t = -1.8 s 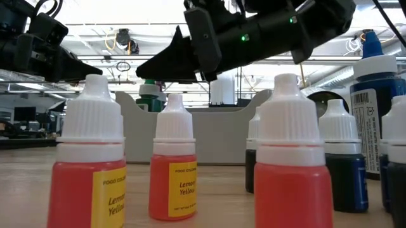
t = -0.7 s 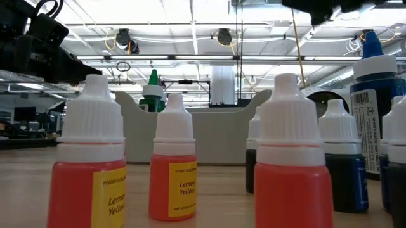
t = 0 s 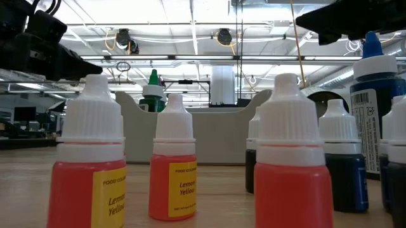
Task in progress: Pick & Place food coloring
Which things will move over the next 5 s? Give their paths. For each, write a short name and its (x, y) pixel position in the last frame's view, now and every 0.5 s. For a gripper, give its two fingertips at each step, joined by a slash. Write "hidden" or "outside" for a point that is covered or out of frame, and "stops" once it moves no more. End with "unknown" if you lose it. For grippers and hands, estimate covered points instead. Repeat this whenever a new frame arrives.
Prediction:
robot's left gripper: (104, 70)/(103, 70) (104, 65)/(104, 65) (98, 29)/(98, 28) (93, 6)/(93, 6) (92, 1)/(91, 1) (96, 10)/(95, 10) (96, 12)/(96, 12) (96, 13)/(96, 12) (97, 13)/(96, 13) (97, 16)/(97, 15) (98, 21)/(98, 20)
robot's right gripper: (297, 21)/(297, 21) (291, 15)/(291, 15) (291, 15)/(291, 15) (287, 24)/(287, 24) (286, 41)/(286, 41) (315, 16)/(315, 16) (326, 25)/(325, 25) (332, 22)/(323, 27) (343, 28)/(324, 39) (360, 8)/(325, 27) (376, 30)/(332, 53)

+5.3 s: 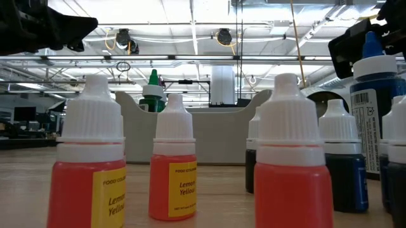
robot's right gripper: (393, 30)/(340, 56) (395, 58)/(342, 76) (395, 57)/(341, 75) (395, 58)/(341, 75) (398, 58)/(342, 74) (396, 72)/(342, 86) (395, 67)/(341, 81) (397, 66)/(341, 81) (394, 67)/(339, 82) (391, 70)/(337, 84) (386, 76)/(334, 89)

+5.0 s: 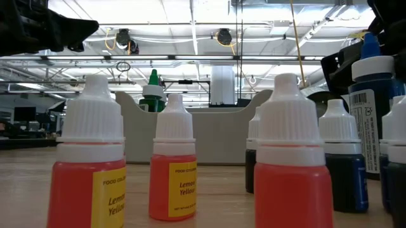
large blue food coloring bottle: (377, 115) (377, 115) (362, 106) (327, 41) (229, 9) (189, 20) (185, 47) (186, 74) (181, 92) (180, 97) (181, 98)
robot's right gripper: (386, 76)/(334, 89) (383, 74)/(341, 84) (362, 65)/(332, 74) outside/(298, 12) outside outside/(186, 1) (178, 31)/(179, 36) (181, 50)/(183, 54) (174, 78)/(176, 81) (174, 77)/(176, 80) (175, 81)/(178, 84)

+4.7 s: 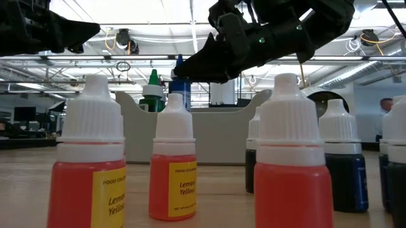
large blue food coloring bottle: (180, 96) (181, 99) (180, 106) (178, 118) stops
robot's right gripper: (174, 77)/(176, 80) (175, 81)/(178, 84) (174, 88)/(177, 91) (170, 102)/(174, 104) (170, 102)/(174, 105) (170, 103)/(175, 106) (169, 100)/(174, 104) (179, 67)/(183, 73) (243, 5)/(233, 18) outside outside

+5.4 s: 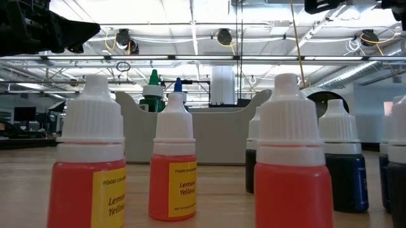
large black food coloring bottle: hidden hidden hidden hidden hidden hidden hidden (392, 38) (283, 21) (206, 27) (184, 59)
robot's right gripper: outside outside outside/(377, 10) outside/(387, 64) outside/(400, 75) outside outside outside outside outside/(193, 4) (182, 37)/(181, 44)

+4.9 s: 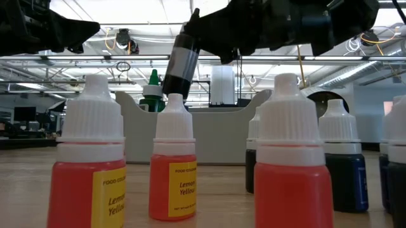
large black food coloring bottle: (183, 59) (187, 62) (191, 75) (189, 91) (181, 108) (177, 116) (176, 115) (175, 115) (173, 117) stops
robot's right gripper: (182, 35)/(181, 42) (184, 39)/(182, 46) (186, 48)/(183, 54) (186, 66)/(185, 71) (166, 84)/(167, 89) (170, 100)/(170, 102) (169, 98)/(171, 102) (167, 92)/(169, 96) (163, 108)/(165, 110) (161, 104)/(163, 107) (163, 65)/(165, 72)

